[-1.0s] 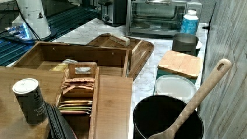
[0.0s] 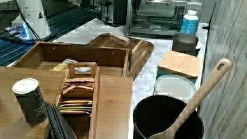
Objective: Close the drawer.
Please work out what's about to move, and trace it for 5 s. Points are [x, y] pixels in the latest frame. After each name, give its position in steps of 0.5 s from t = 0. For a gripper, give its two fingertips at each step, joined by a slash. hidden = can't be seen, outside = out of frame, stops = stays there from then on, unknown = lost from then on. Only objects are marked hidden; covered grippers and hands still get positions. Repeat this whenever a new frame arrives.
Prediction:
wooden drawer: [75, 66] [75, 66] [75, 66] [75, 66] [75, 66] [75, 66] [75, 66] [73, 69] [70, 74] hidden hidden
black robot gripper: outside [129, 20]/[115, 7] [118, 27]/[103, 12] [114, 36]/[97, 20] [109, 44]/[92, 28] [102, 48]/[84, 32] [92, 49]/[73, 33] [90, 51]/[71, 36] [87, 54]/[68, 38] [83, 61]/[60, 44] [79, 68]/[52, 50]

